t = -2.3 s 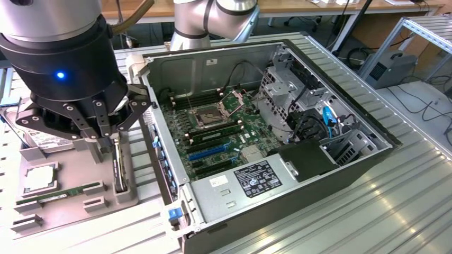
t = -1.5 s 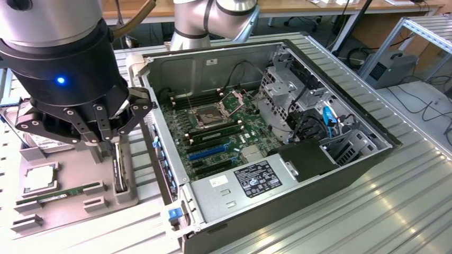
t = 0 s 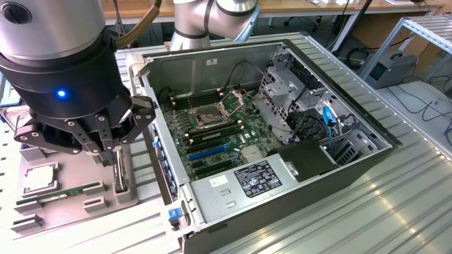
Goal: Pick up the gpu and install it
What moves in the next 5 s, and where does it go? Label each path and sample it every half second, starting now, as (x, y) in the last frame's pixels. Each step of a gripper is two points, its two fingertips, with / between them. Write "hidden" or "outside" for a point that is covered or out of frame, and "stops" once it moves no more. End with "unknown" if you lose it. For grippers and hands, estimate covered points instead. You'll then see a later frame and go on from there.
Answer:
gripper: (112, 159)/(111, 159) (112, 162)/(112, 162) (113, 164)/(112, 165) (113, 164)/(112, 164) (111, 156)/(111, 157) (109, 145)/(108, 146) (107, 137)/(107, 137) (107, 137)/(107, 137) (107, 137)/(107, 137) (107, 137)/(107, 137) (105, 127)/(105, 127)

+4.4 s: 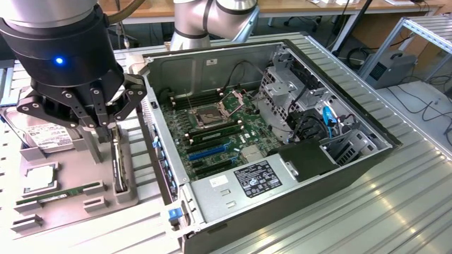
gripper: (107, 137)/(107, 137) (106, 128)/(105, 128) (105, 126)/(105, 126) (105, 126)/(105, 126) (105, 126)/(105, 126) (108, 126)/(102, 126) (115, 124)/(95, 128) stops

